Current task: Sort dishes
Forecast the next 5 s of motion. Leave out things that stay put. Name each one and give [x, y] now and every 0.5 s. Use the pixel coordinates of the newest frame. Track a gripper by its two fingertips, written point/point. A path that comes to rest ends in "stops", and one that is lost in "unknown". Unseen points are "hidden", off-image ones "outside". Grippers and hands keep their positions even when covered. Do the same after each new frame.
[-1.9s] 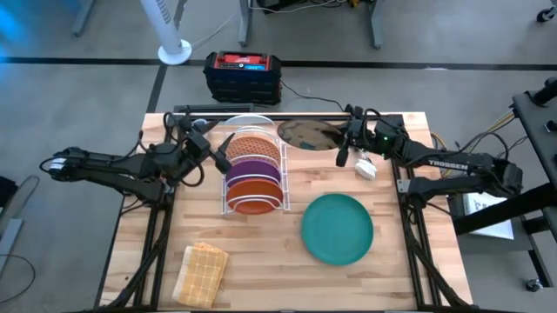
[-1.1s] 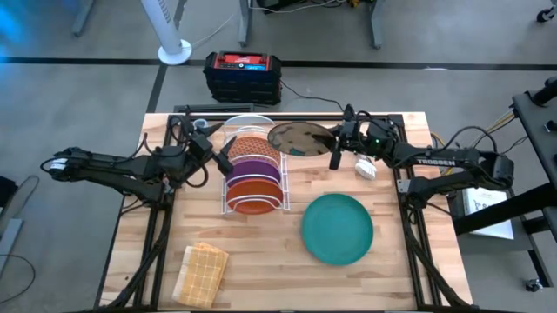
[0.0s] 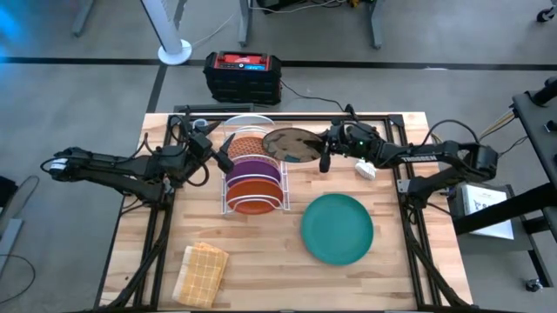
robot's left gripper: [222, 122]/[234, 133] [221, 121]/[234, 133] [225, 123]/[238, 134] [222, 128]/[235, 138] [226, 136]/[237, 147] [226, 146]/[234, 157] [220, 146]/[226, 153] [221, 149]/[226, 156] [221, 146]/[226, 152] [226, 147]/[226, 148] [229, 144]/[229, 144]

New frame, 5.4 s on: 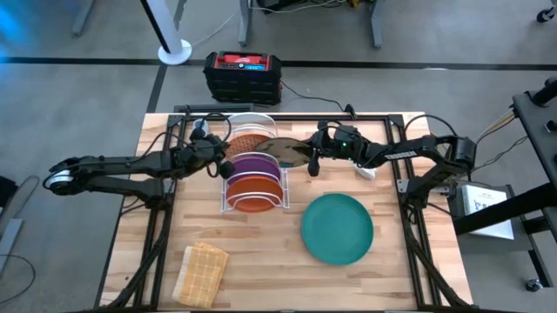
brown patterned plate: [283, 152] [275, 153] [271, 152] [269, 152] [267, 151] [265, 151] [265, 152] [263, 153] stops
robot's right gripper: [295, 147]/[295, 145] [286, 147]/[287, 145] [283, 145]/[283, 143] [278, 144]/[278, 142] [277, 145]/[277, 142] [276, 145]/[277, 142] [276, 146]/[276, 144] [272, 146]/[273, 144] stops

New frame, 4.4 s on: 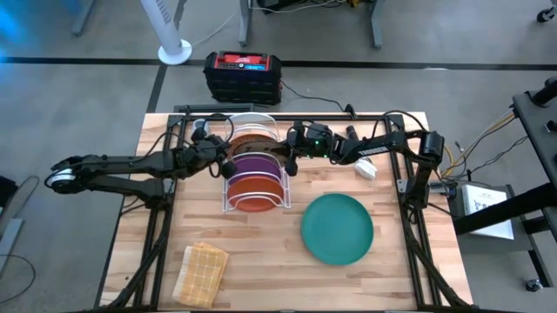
robot's right gripper: [271, 149]/[272, 147] [272, 149]/[272, 147] [272, 149]/[272, 147] [271, 149]/[272, 147] [271, 150]/[271, 148] [271, 151]/[271, 148] [271, 150]/[271, 148] [273, 154]/[275, 147] [277, 156]/[280, 145] [284, 156]/[288, 143] [294, 152]/[297, 144]

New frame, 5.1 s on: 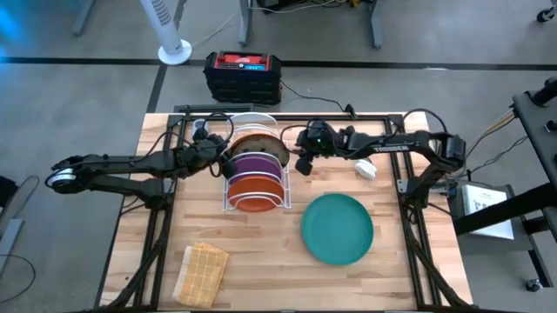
robot's left gripper: [230, 142]/[234, 147] [229, 143]/[233, 147] [227, 144]/[231, 148] [220, 149]/[224, 153] [221, 155]/[224, 158] [222, 155]/[224, 158] [222, 155]/[225, 158] [222, 154]/[225, 158] [221, 155]/[224, 158] [211, 159]/[214, 162] [223, 158]/[226, 162]
robot's right gripper: [293, 152]/[296, 145] [289, 149]/[289, 149] [288, 148]/[288, 148] [290, 146]/[290, 146] [285, 148]/[285, 148] [282, 146]/[282, 146] [286, 150]/[286, 150] [281, 147]/[281, 147] [293, 147]/[293, 147] [314, 155]/[314, 155] [328, 173]/[328, 173]

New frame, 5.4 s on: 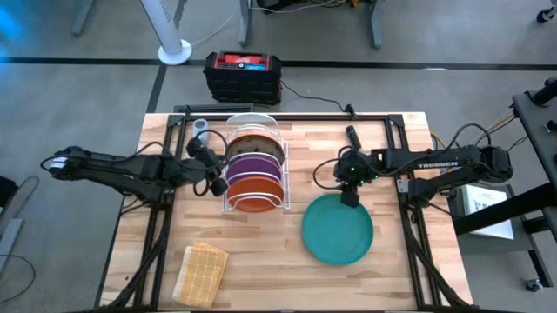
teal plate: [337, 229] [337, 229] [337, 229] [337, 229] [337, 229] [337, 229] [337, 229] [337, 223] [336, 230] [330, 217] [318, 197]
robot's right gripper: [334, 188]/[335, 183] [339, 194]/[340, 186] [343, 198]/[344, 191] [341, 198]/[342, 192] [341, 197]/[342, 193] [344, 196]/[345, 193] [344, 200]/[346, 192] [344, 203]/[345, 197] [343, 201]/[343, 201] [341, 189]/[341, 189] [338, 166]/[338, 166]

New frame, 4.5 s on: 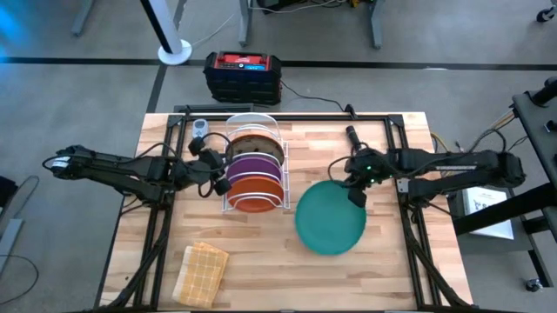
teal plate: [330, 217] [318, 197] [307, 180] [302, 170] [301, 163] [301, 144] [301, 128] [304, 116] [302, 115] [296, 121] [291, 125]
robot's right gripper: [341, 189]/[341, 189] [338, 166]/[338, 166] [330, 150]/[330, 150] [327, 142]/[327, 142] [328, 135]/[328, 135] [333, 125]/[333, 125] [338, 116]/[338, 116] [341, 108]/[341, 108] [339, 108]/[339, 108] [332, 111]/[332, 111] [323, 116]/[323, 116]

